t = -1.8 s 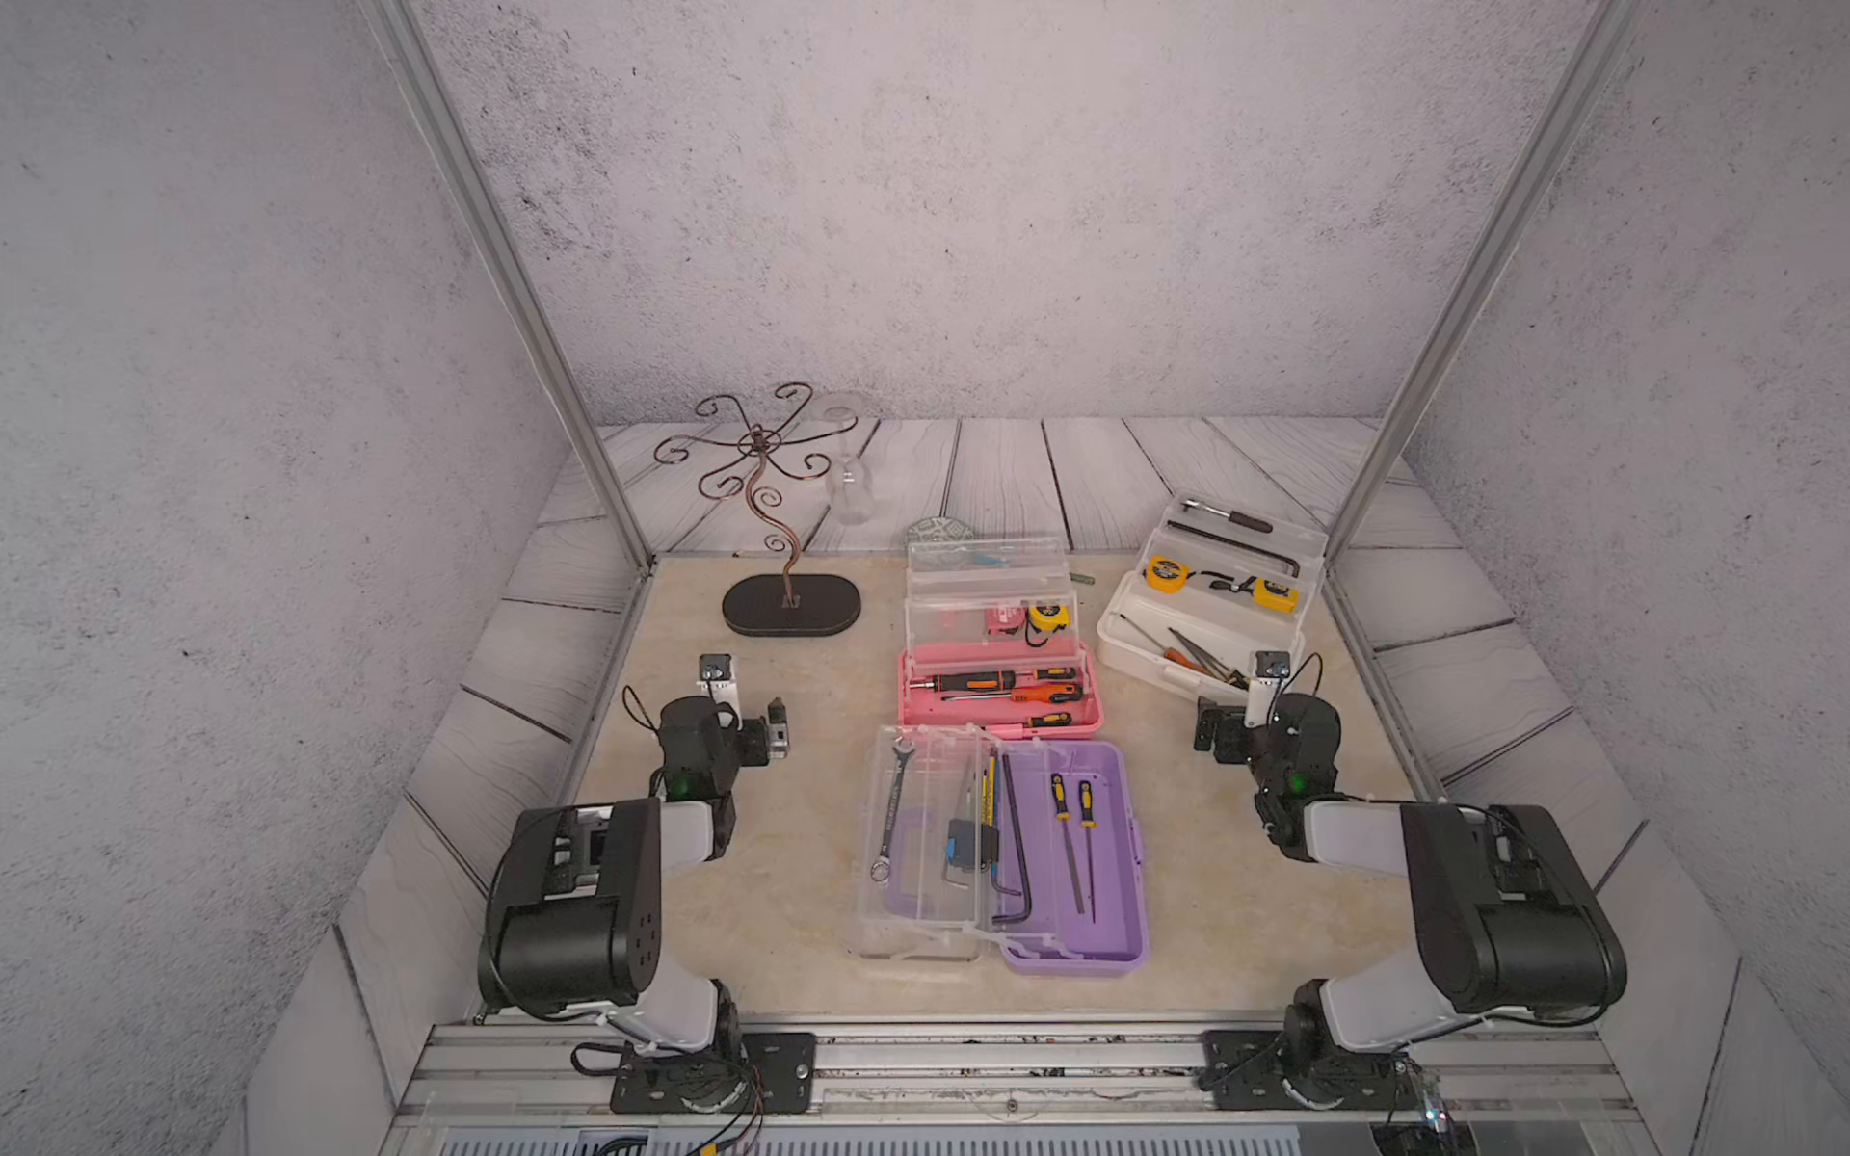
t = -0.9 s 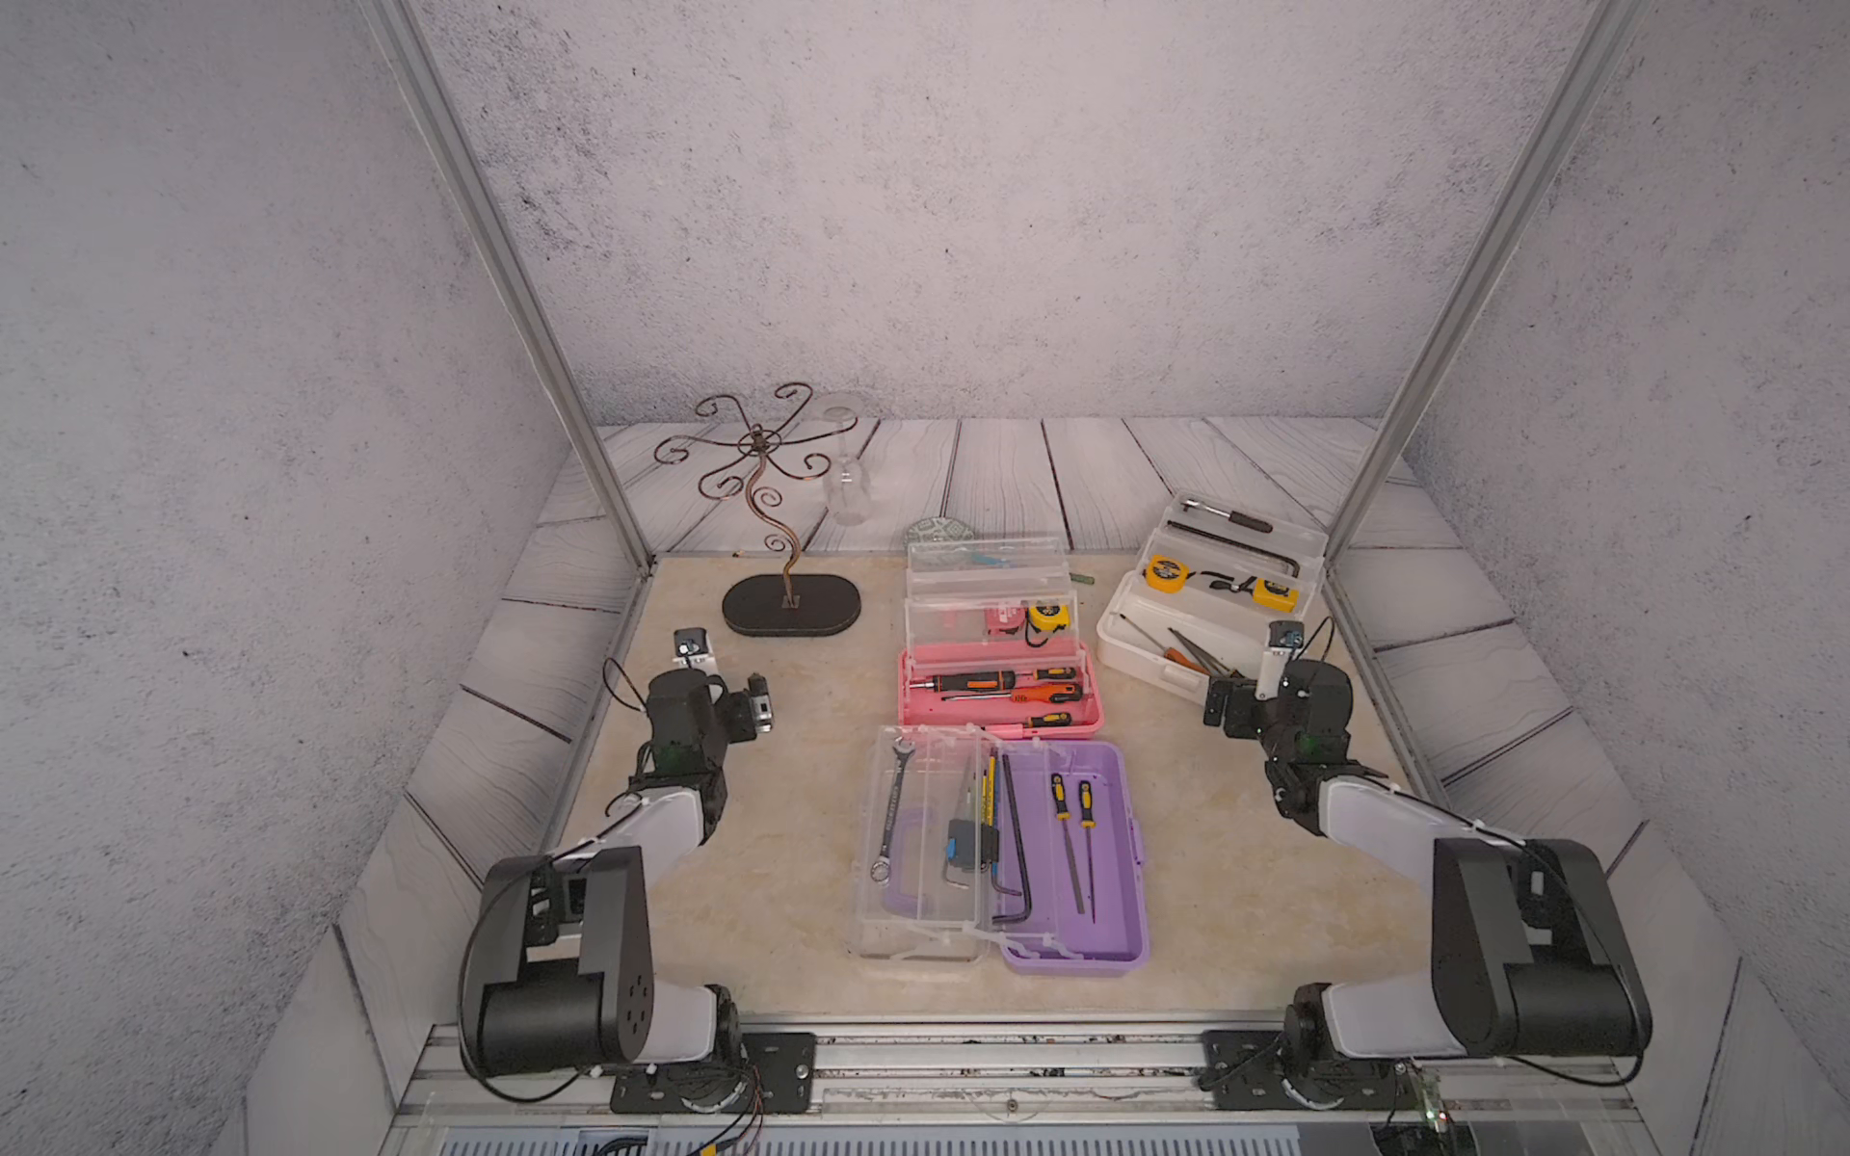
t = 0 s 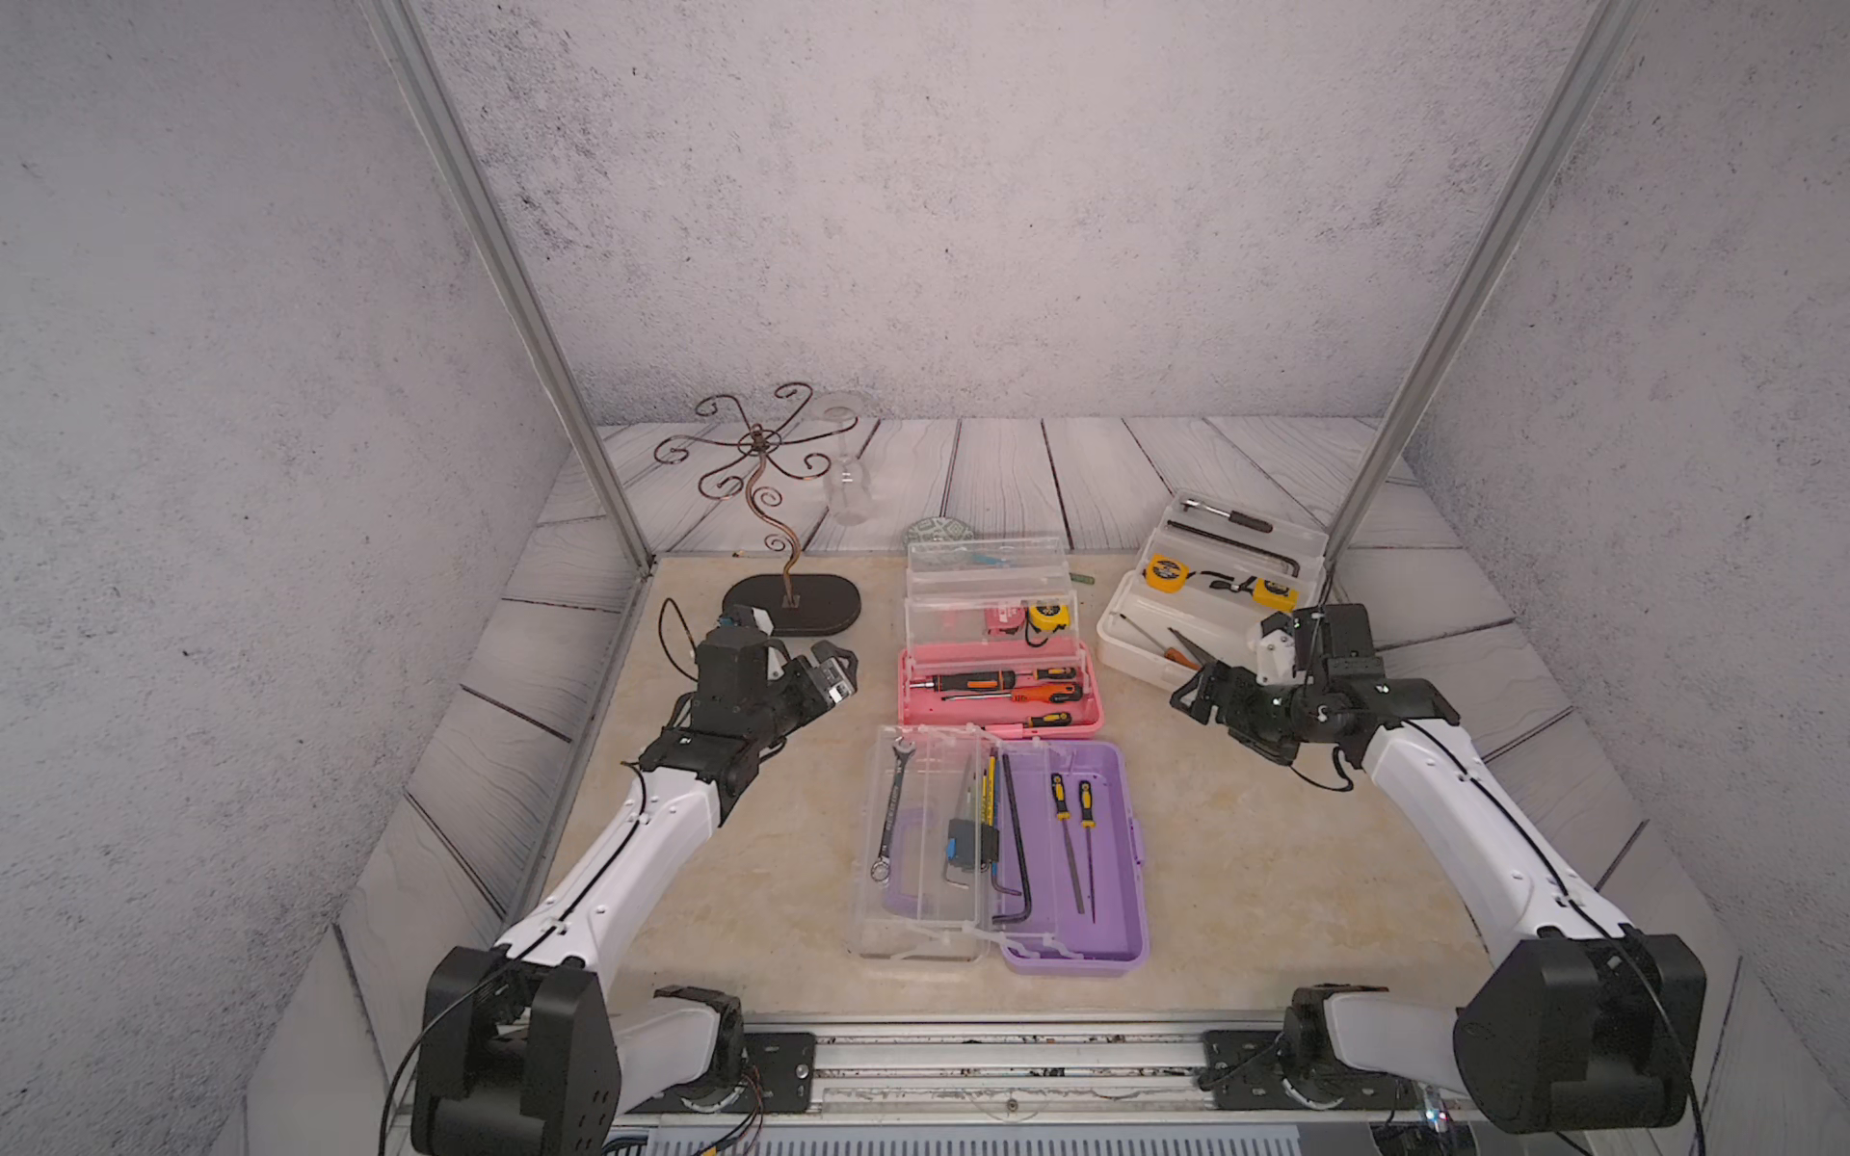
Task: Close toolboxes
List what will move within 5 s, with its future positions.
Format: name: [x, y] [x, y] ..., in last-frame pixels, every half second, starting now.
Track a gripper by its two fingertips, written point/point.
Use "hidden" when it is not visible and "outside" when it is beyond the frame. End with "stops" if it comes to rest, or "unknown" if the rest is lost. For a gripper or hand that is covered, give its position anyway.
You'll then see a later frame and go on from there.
purple toolbox with clear lid: [1003, 850] [1003, 850] [1003, 850] [1003, 850] [1005, 850] [1039, 858] [1074, 866] [1084, 867] [1081, 867] [1076, 867] [1065, 867]
robot's left gripper: [797, 692]/[850, 658] [798, 741]/[854, 706] [800, 743]/[855, 708] [799, 744]/[854, 708] [799, 743]/[853, 707] [801, 742]/[854, 707] [809, 768]/[857, 738] [857, 848]/[892, 836] [891, 898]/[921, 897] [899, 919]/[925, 919] [903, 932]/[918, 932]
robot's right gripper: [1173, 700]/[1227, 729] [1109, 755]/[1160, 769] [1101, 753]/[1138, 762] [1098, 756]/[1128, 764] [1106, 771]/[1124, 776] [1129, 783]/[1136, 784] [1194, 800]/[1200, 801] [1200, 805]/[1206, 807] [1195, 805]/[1201, 807] stops

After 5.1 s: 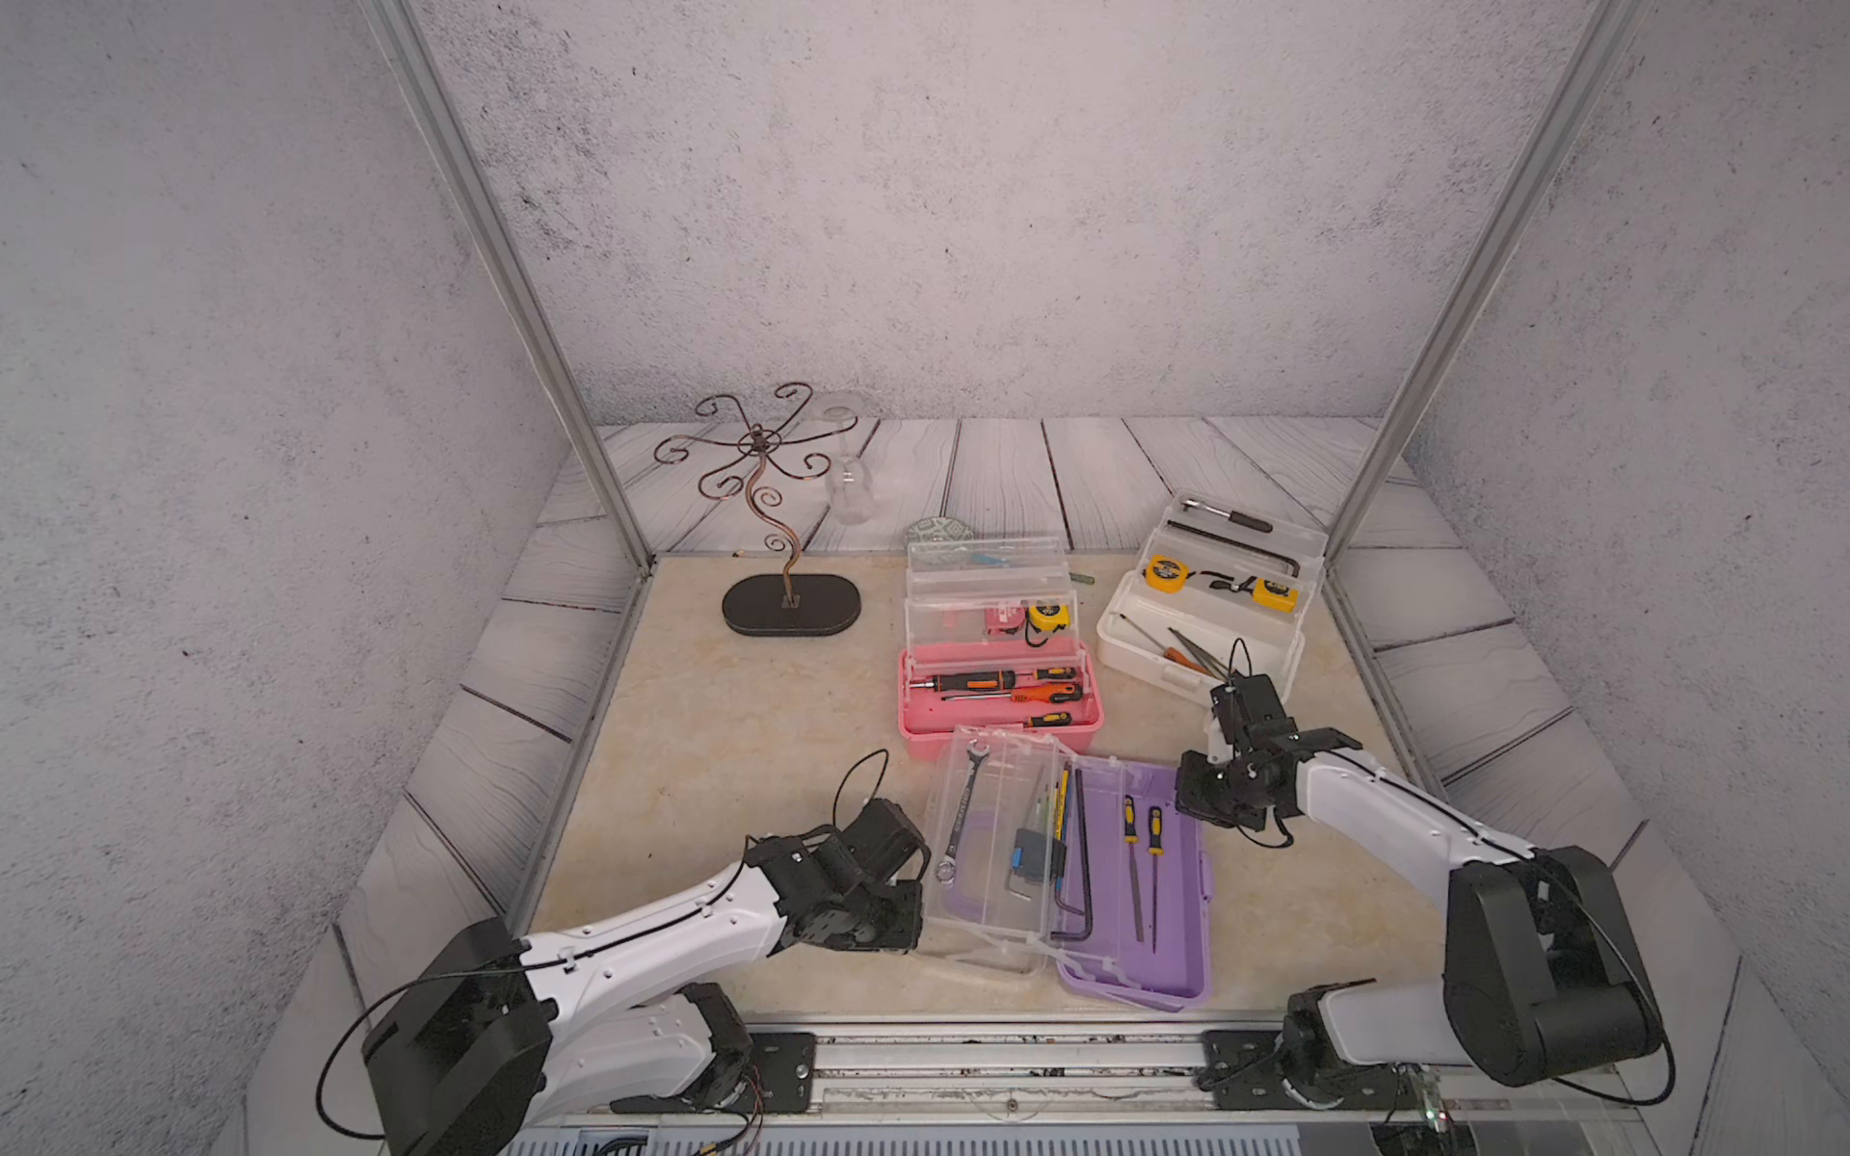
purple toolbox with clear lid: [1064, 867] [1049, 867] [1009, 864] [1003, 868] [979, 847] [973, 844] [969, 833] [971, 824] [976, 828] [982, 838] [986, 846]
robot's left gripper: [905, 930]/[916, 930] [892, 921]/[896, 921] [839, 907]/[842, 908] [839, 934]/[843, 934] [811, 895]/[815, 896] [819, 880]/[823, 881] [859, 842]/[863, 845] [897, 831]/[901, 835] [978, 843]/[1015, 880] [993, 800]/[1049, 842] [940, 740]/[1015, 767]
robot's right gripper: [1180, 803]/[1187, 806] [1168, 807]/[1174, 808] [1128, 805]/[1134, 807] [1124, 804]/[1130, 806] [1093, 787]/[1099, 788] [1083, 791]/[1091, 793] [1076, 793]/[1087, 795] [1072, 793]/[1086, 798] [1049, 785]/[1067, 791] [1046, 785]/[1070, 793] [1057, 779]/[1103, 790]

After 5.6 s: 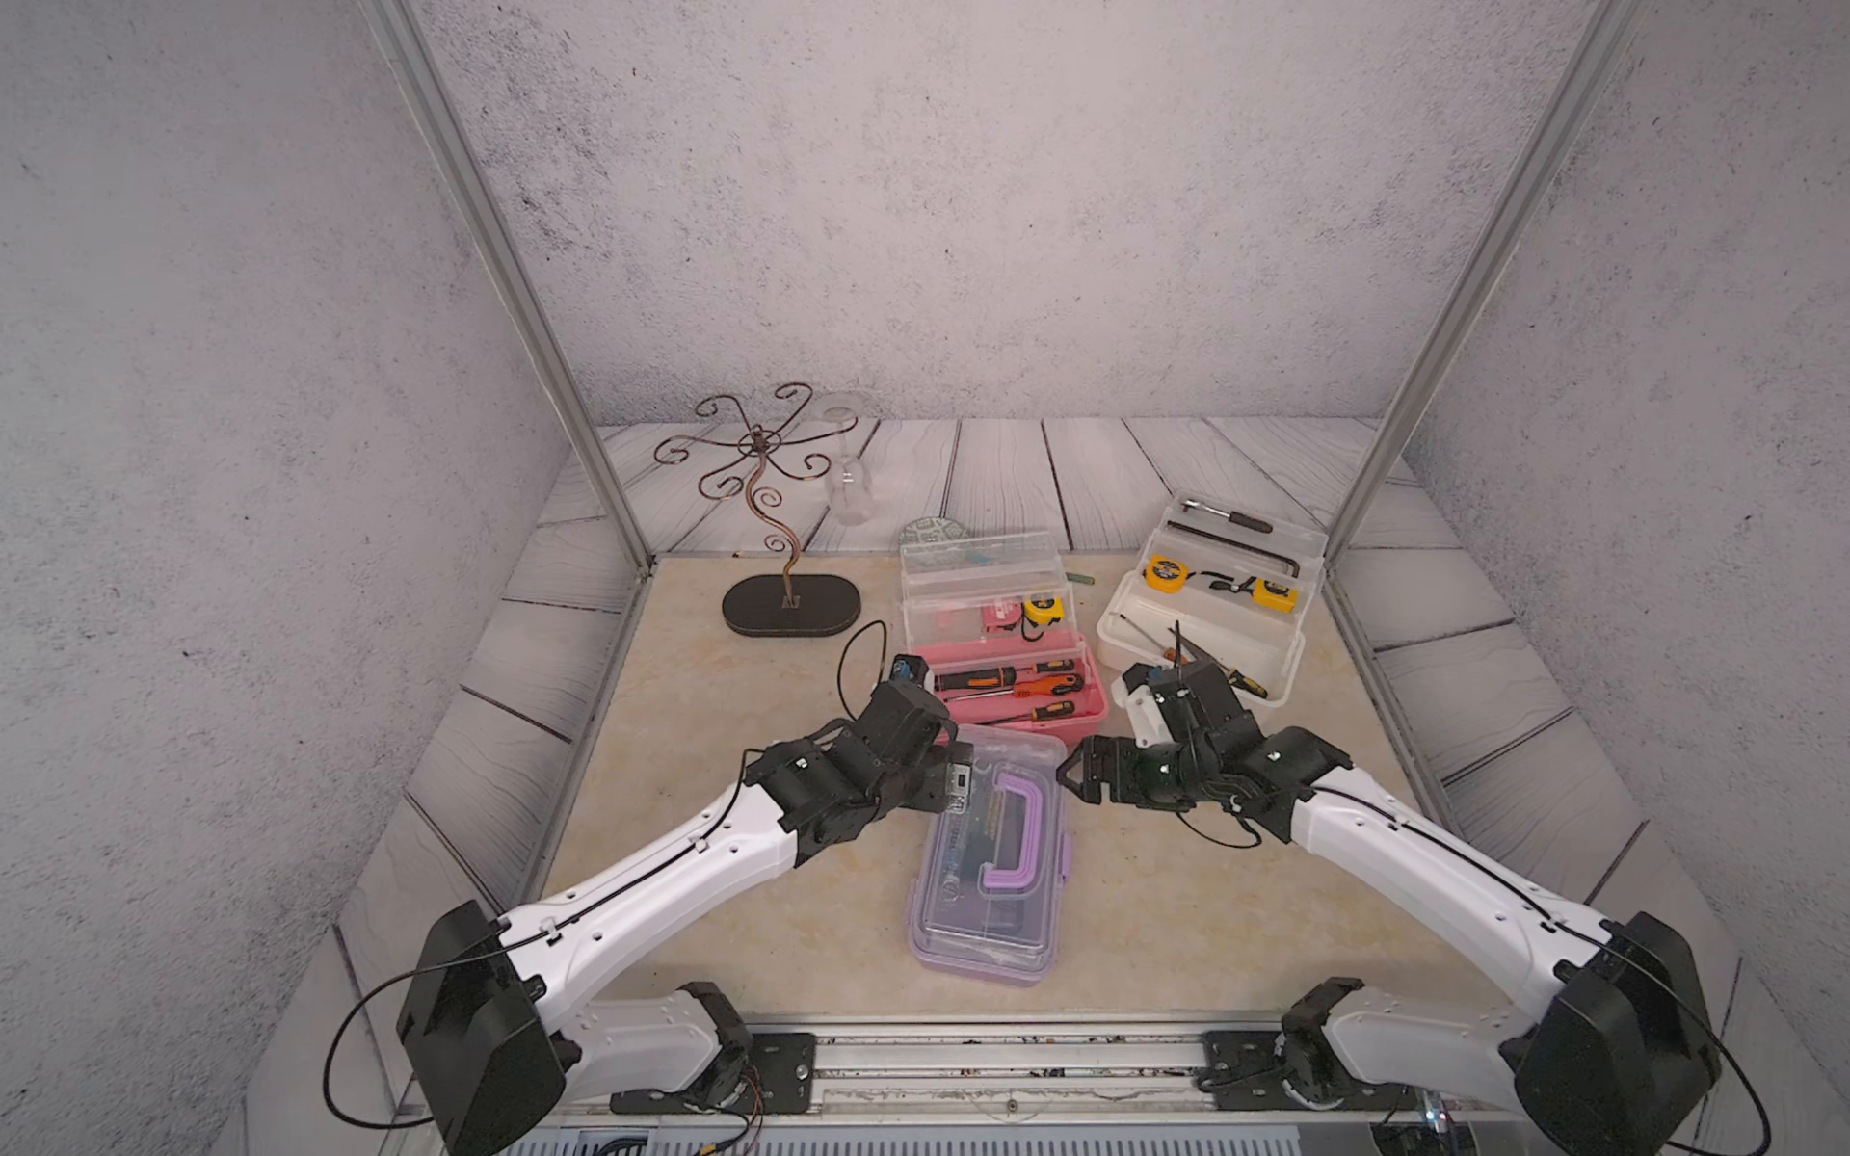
purple toolbox with clear lid: [991, 855] [968, 857] [944, 858] [922, 856] [914, 855] [914, 855] [914, 855] [906, 855] stops
robot's left gripper: [893, 753]/[965, 762] [857, 788]/[925, 785] [855, 789]/[921, 780] [866, 756]/[927, 742] [867, 736]/[929, 723] [841, 772]/[907, 751] [847, 797]/[911, 774] stops
robot's right gripper: [1059, 775]/[1119, 782] [1008, 815]/[1055, 817] [950, 806]/[993, 804] [942, 817]/[981, 816] [960, 835]/[998, 809] [1001, 889]/[1029, 843] [985, 884]/[1002, 829] [974, 886]/[985, 837] stops

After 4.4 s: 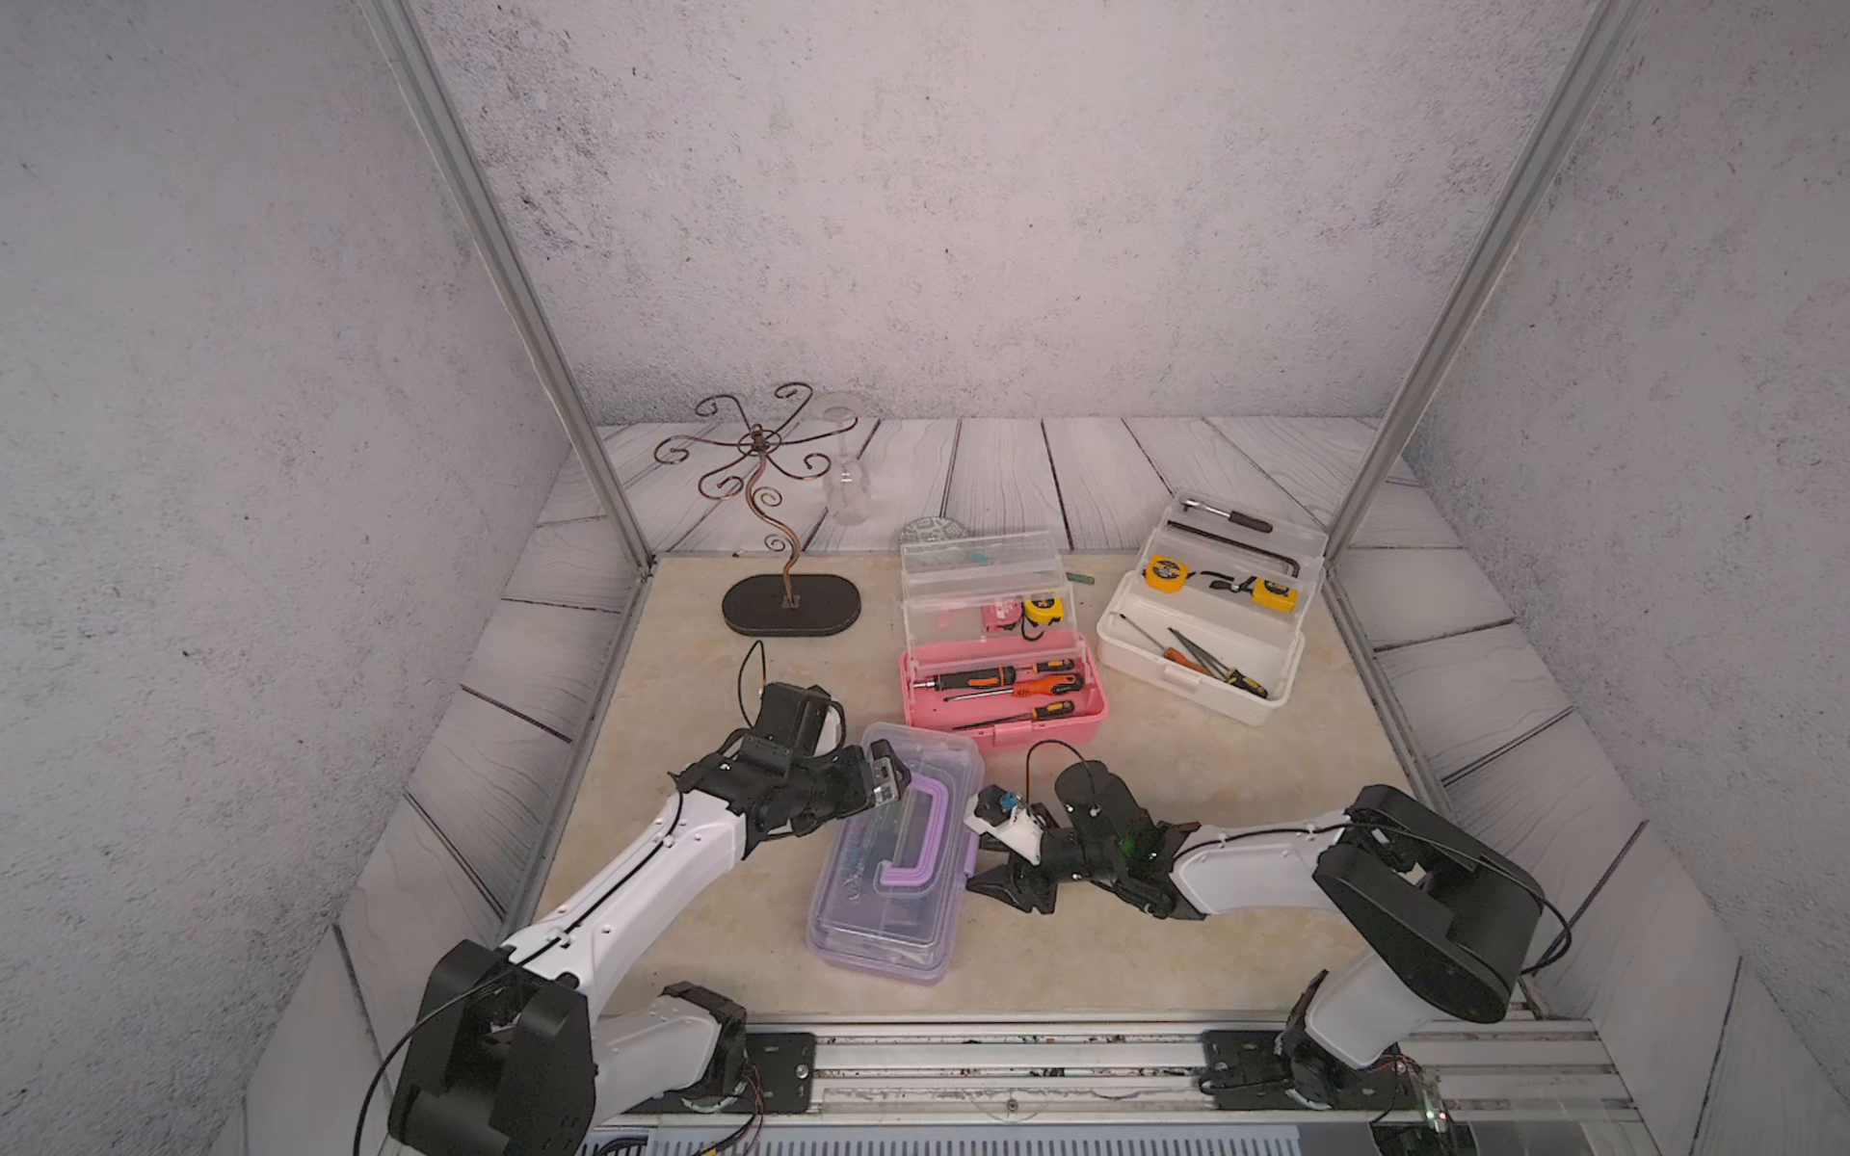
robot's right gripper: [967, 881]/[976, 845] [970, 881]/[977, 845] [975, 880]/[982, 845] [977, 877]/[985, 843] [976, 878]/[985, 842] [977, 874]/[987, 838] [973, 874]/[982, 839] [968, 875]/[977, 834] [968, 854]/[992, 797] [989, 836]/[1032, 806] [1005, 843]/[1046, 838]

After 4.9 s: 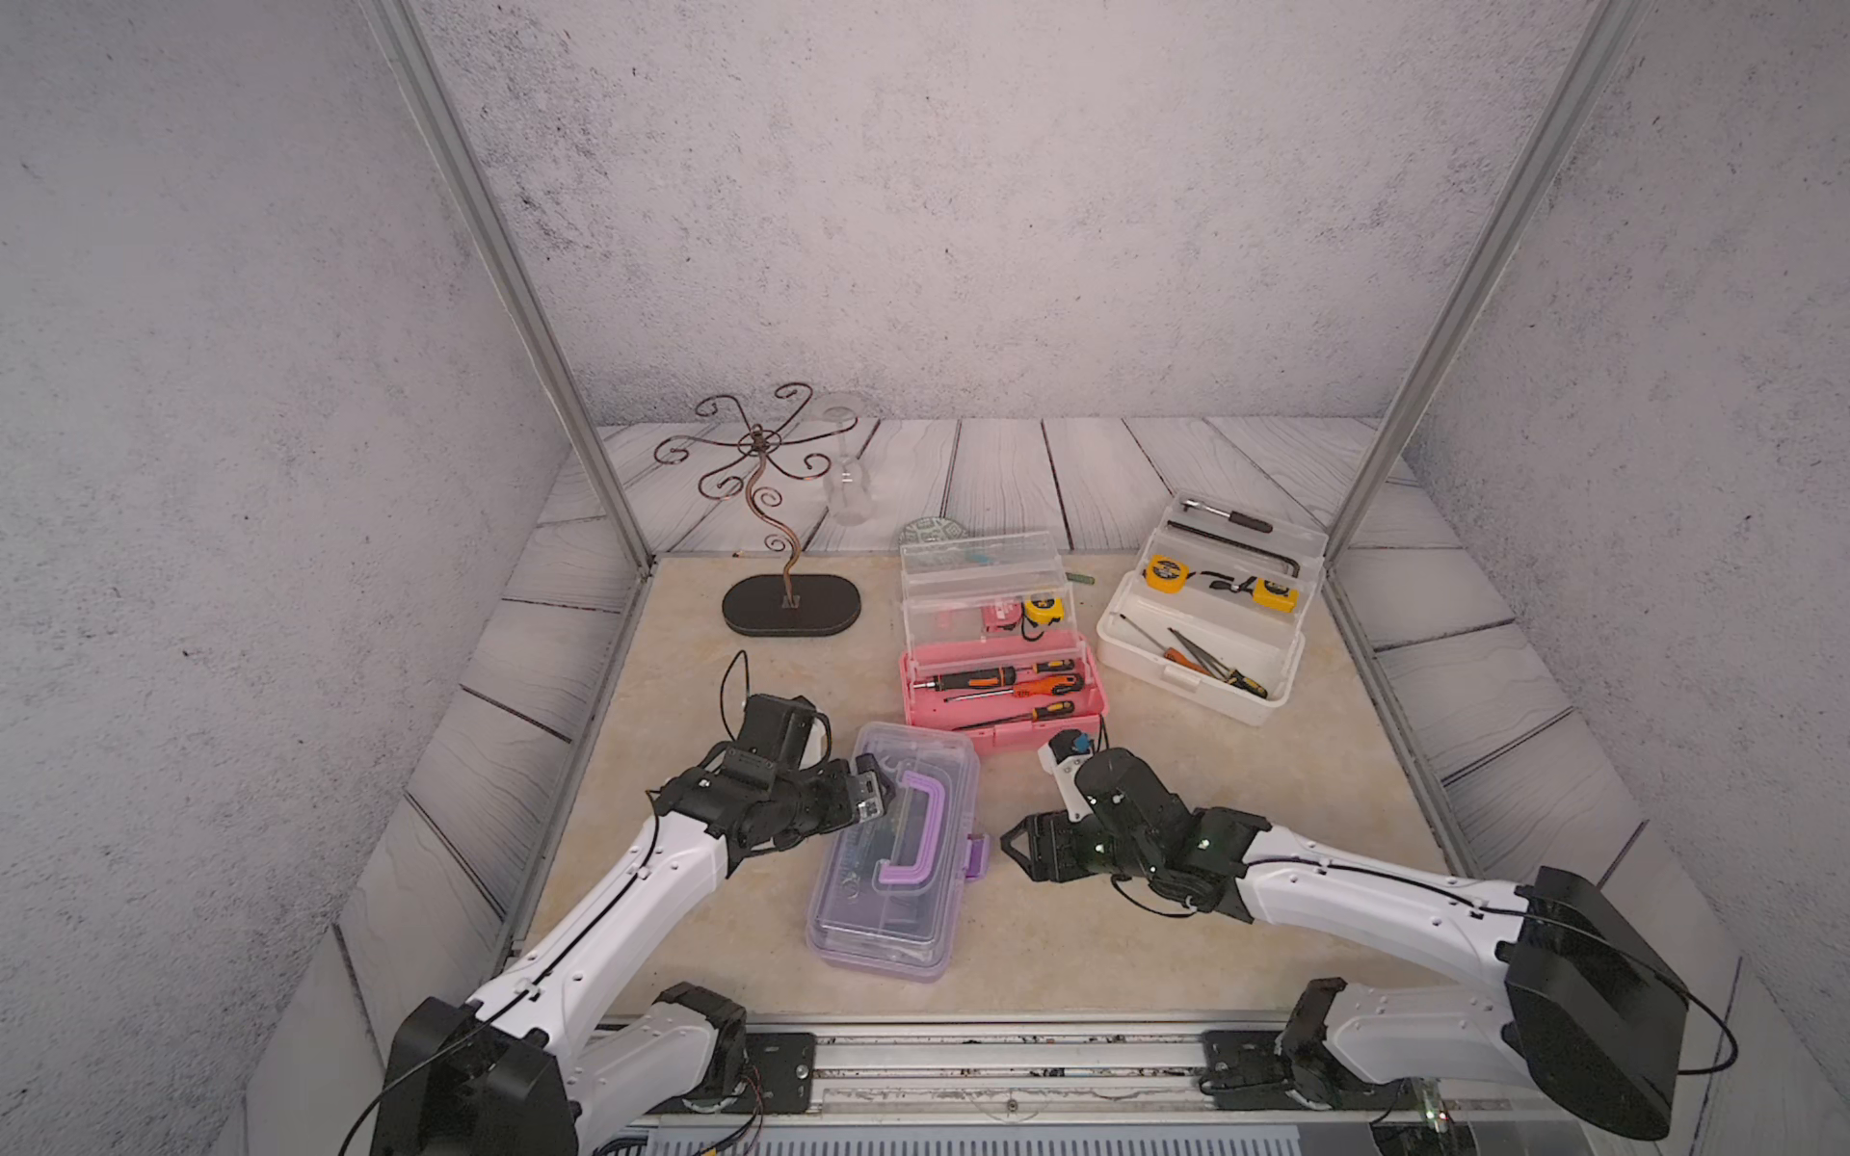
robot's left gripper: [827, 814]/[891, 791] [834, 814]/[896, 792] [836, 814]/[897, 791] [839, 813]/[899, 789] [838, 806]/[892, 779] [832, 799]/[885, 773] [826, 795]/[878, 768] [814, 794]/[867, 763] [807, 809]/[868, 776] [804, 825]/[871, 795] [804, 847]/[871, 818]
robot's right gripper: [1004, 841]/[1046, 834] [1001, 848]/[1035, 846] [979, 837]/[1010, 835] [962, 838]/[984, 839] [952, 834]/[969, 839] [937, 834]/[952, 840] [929, 828]/[943, 836] [923, 805]/[936, 816] [933, 804]/[954, 813] [948, 843]/[969, 850] [948, 856]/[968, 861]

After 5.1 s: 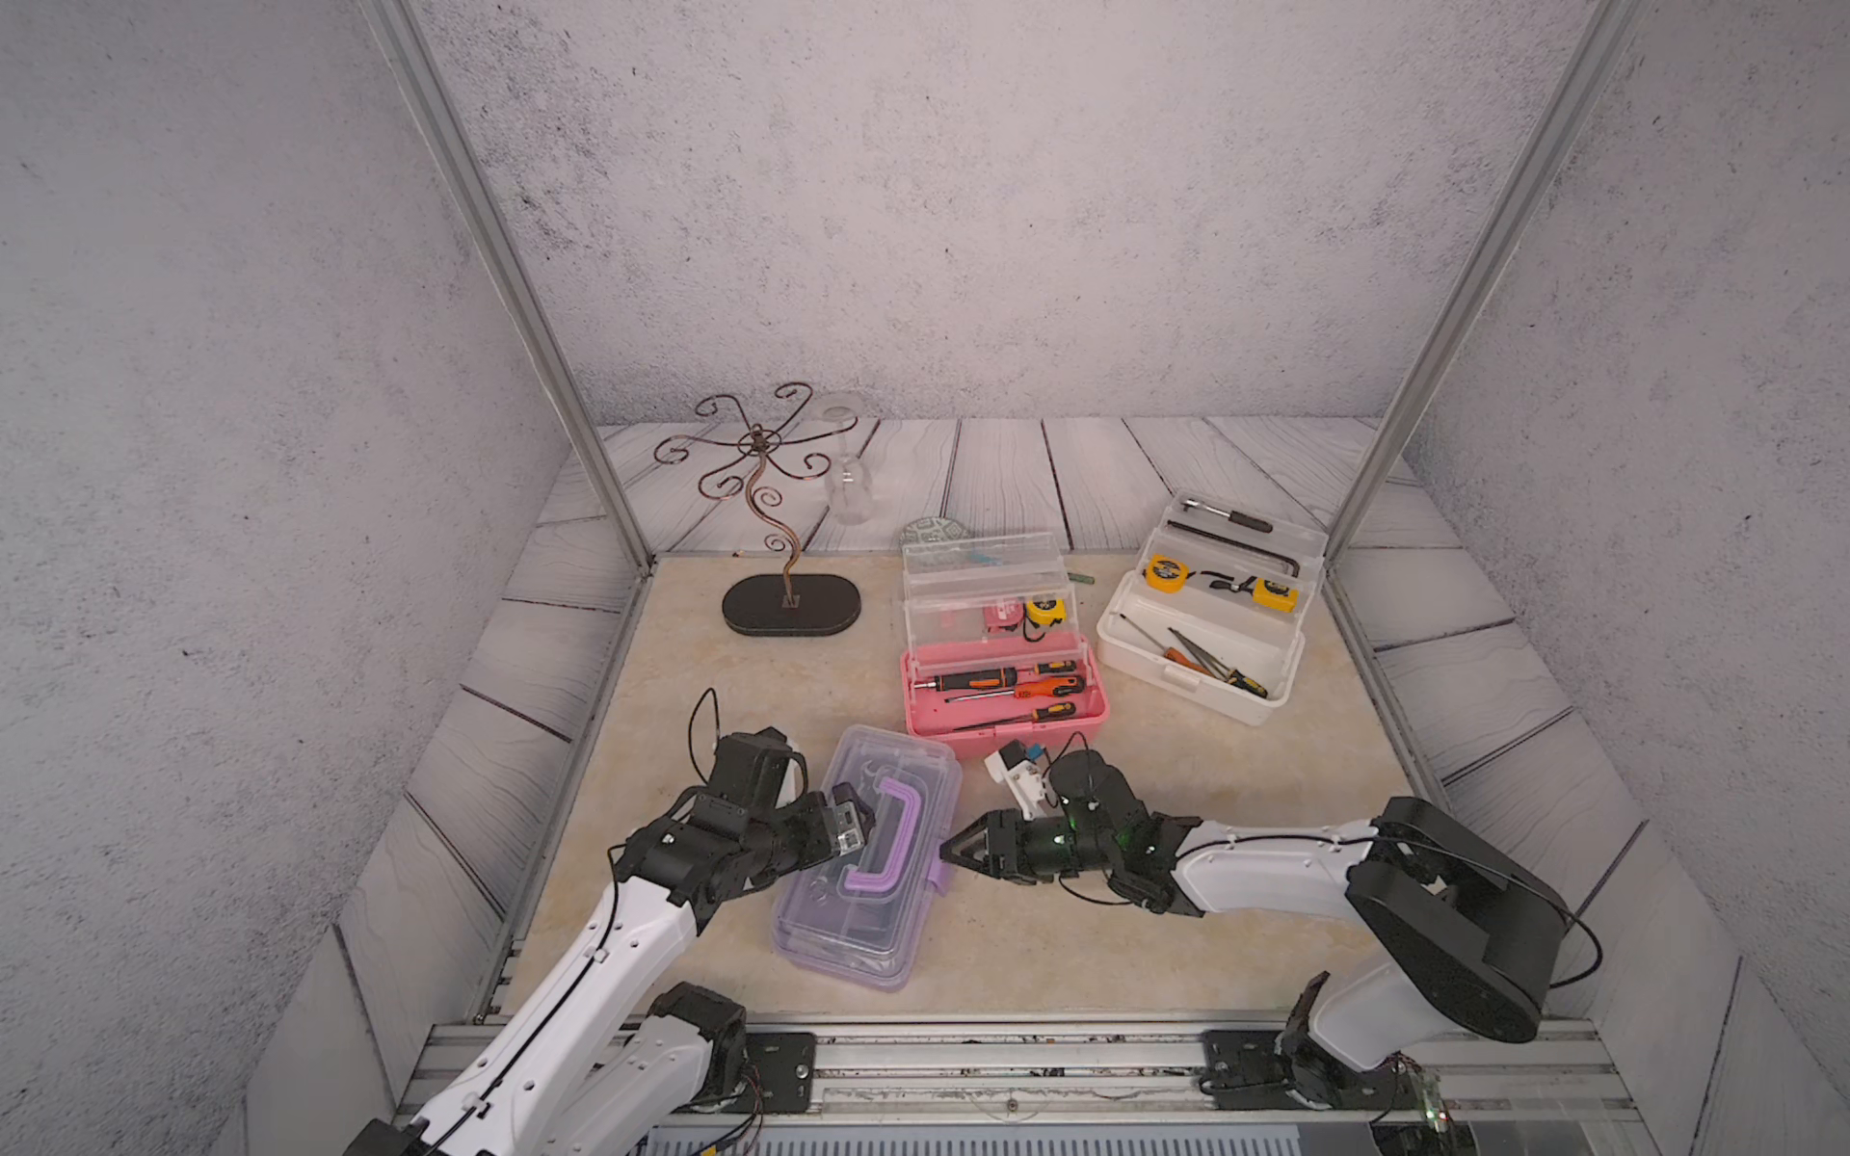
purple toolbox with clear lid: [870, 858] [867, 855] [850, 841] [832, 827] [821, 835] [832, 829] [832, 829] [832, 829] [830, 828] [818, 821] [770, 801]
robot's left gripper: [805, 847]/[872, 818] [812, 832]/[870, 806] [800, 814]/[855, 787] [782, 805]/[837, 776] [760, 821]/[829, 788] [789, 763]/[856, 736] [827, 776]/[885, 768] [852, 788]/[889, 788] [855, 760]/[876, 758] [813, 739]/[855, 727] [759, 725]/[809, 696]
robot's right gripper: [942, 853]/[961, 858] [929, 853]/[947, 859] [910, 835]/[925, 844] [889, 815]/[902, 824] [878, 806]/[895, 813] [904, 765]/[955, 759] [1022, 725]/[1086, 727] [1046, 736]/[1111, 741] stops

